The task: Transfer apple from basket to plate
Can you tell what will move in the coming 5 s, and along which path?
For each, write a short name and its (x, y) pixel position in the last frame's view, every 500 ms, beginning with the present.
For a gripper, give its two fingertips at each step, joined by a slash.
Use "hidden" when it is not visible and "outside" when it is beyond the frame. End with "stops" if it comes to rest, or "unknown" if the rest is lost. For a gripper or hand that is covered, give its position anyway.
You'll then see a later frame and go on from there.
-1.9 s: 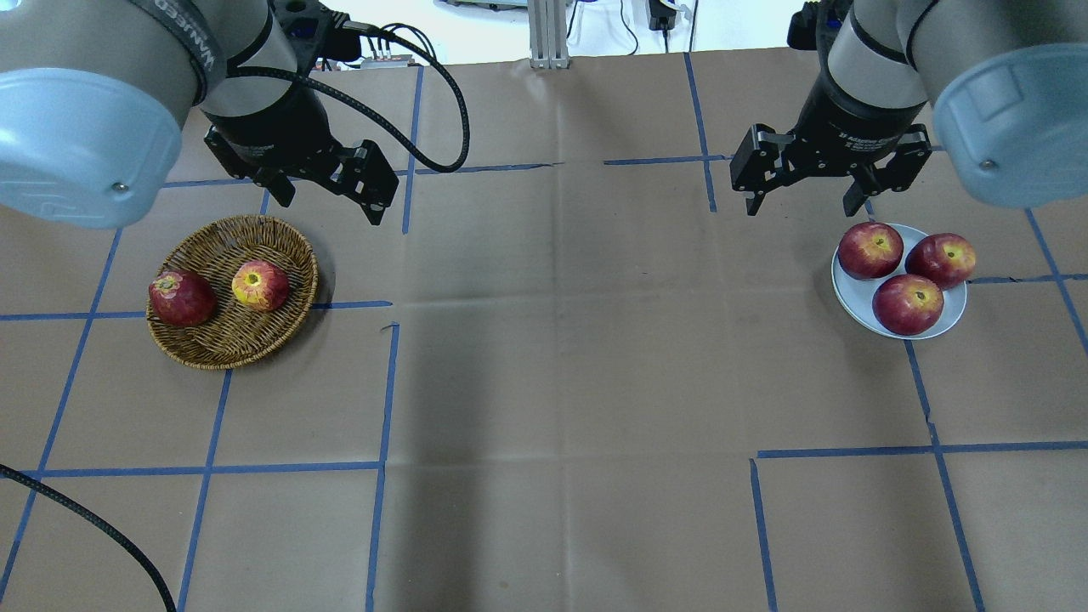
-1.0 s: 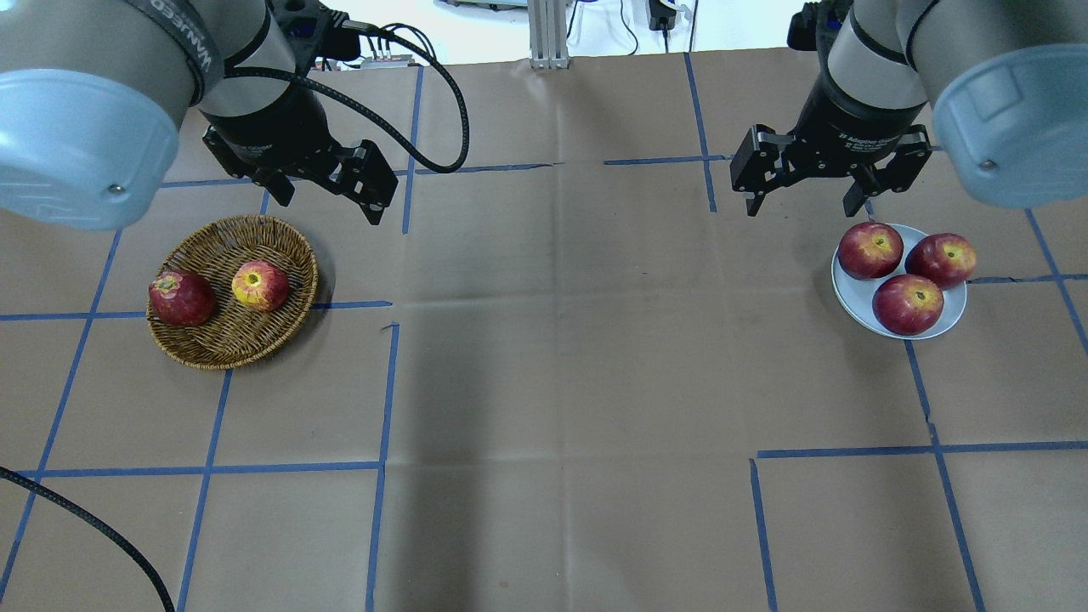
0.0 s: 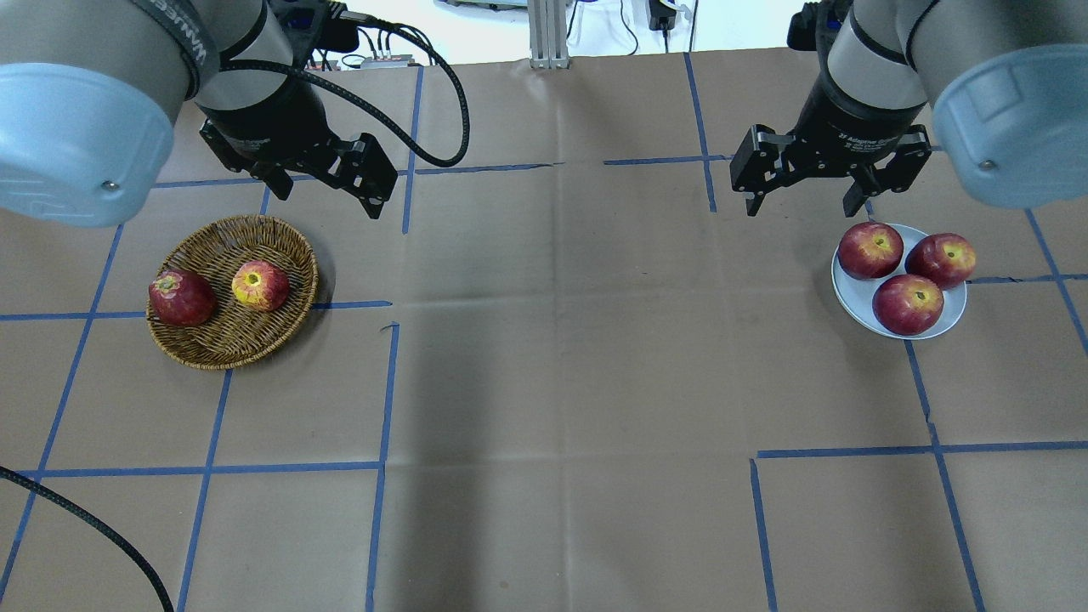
yellow-red apple: (260, 286) (260, 286) (260, 286) (260, 286) (260, 286) (259, 286) (258, 287) (256, 289) (253, 285) (290, 242) (448, 230)
robot's left gripper: (294, 192)/(376, 209) (293, 194)/(375, 210) (283, 205)/(359, 230) (229, 254)/(292, 275) (223, 250)/(276, 274) (238, 247)/(280, 277) (250, 254)/(288, 284) (260, 270)/(296, 298) (258, 274)/(283, 292) (293, 231)/(319, 246) (440, 221)/(472, 230)

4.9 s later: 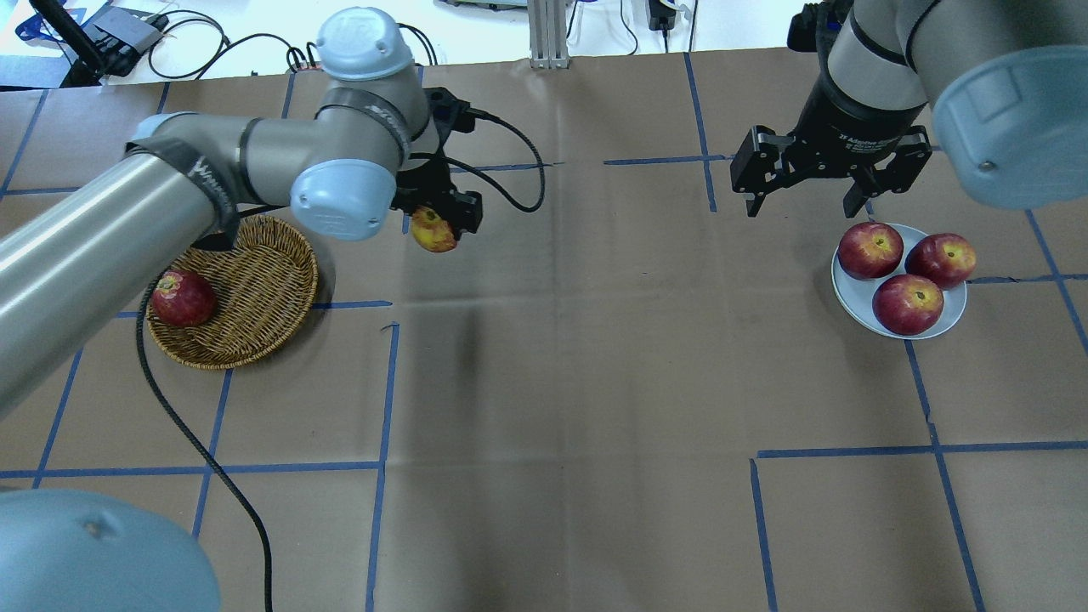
yellow-red apple: (435, 226) (531, 256) (544, 273) stops
robot's left gripper: (420, 219)/(452, 228) (523, 245)/(554, 252) (530, 266)/(561, 273) (532, 269)/(563, 277) (524, 266)/(571, 278) (516, 246)/(573, 260) (424, 197)/(494, 213) (254, 182)/(336, 196) (220, 181)/(305, 191) (229, 188)/(313, 195) (249, 193)/(332, 202)
robot's right gripper: (755, 208)/(844, 209) (755, 209)/(844, 210) (755, 209)/(844, 210) (754, 209)/(844, 211) (755, 209)/(845, 210) (755, 208)/(844, 210) (756, 210)/(847, 212) (732, 202)/(820, 204) (602, 193)/(680, 195) (531, 213)/(597, 218) (525, 243)/(586, 246)

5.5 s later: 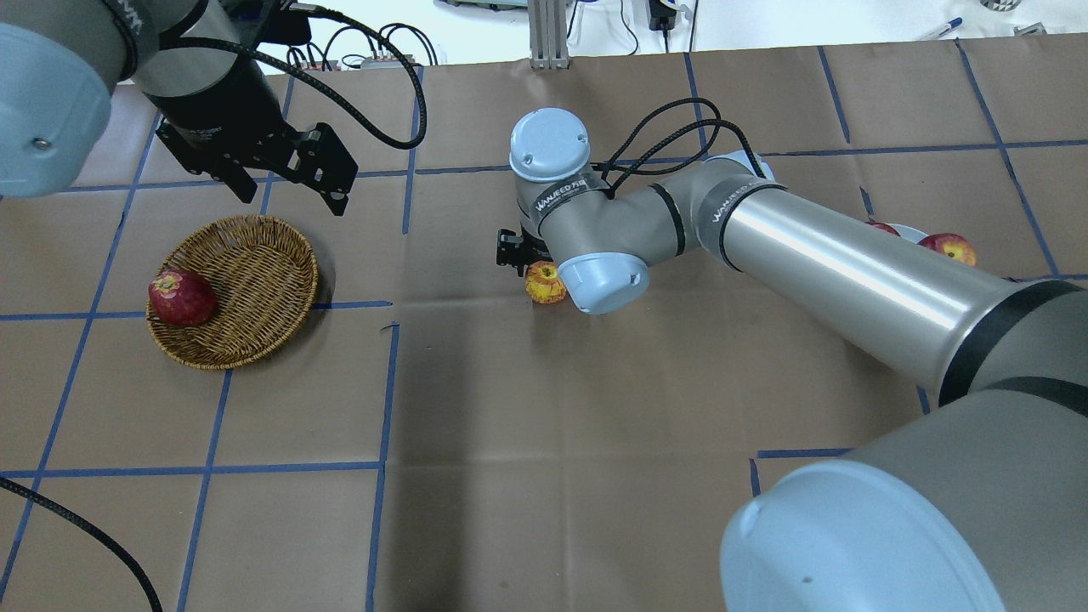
yellow-red apple: (547, 279) (551, 262) (568, 243) (734, 201) (888, 189) (937, 218) (931, 236) (928, 245) stops
robot's left gripper: (258, 196)/(341, 207) (264, 201)/(346, 213) (266, 204)/(348, 216) (266, 204)/(348, 216) (266, 203)/(348, 215) (266, 203)/(348, 215) (267, 204)/(349, 216) (267, 204)/(349, 216) (267, 205)/(349, 217) (267, 211)/(349, 223) (267, 216)/(349, 229)
robot's right gripper: (529, 266)/(587, 270) (535, 275)/(578, 277) (545, 237)/(580, 239) (676, 181)/(716, 179) (871, 190)/(912, 183) (912, 225)/(949, 217) (901, 243)/(935, 236) (904, 247)/(939, 240) (908, 238)/(972, 226) (917, 192)/(991, 179) (845, 181)/(931, 172)

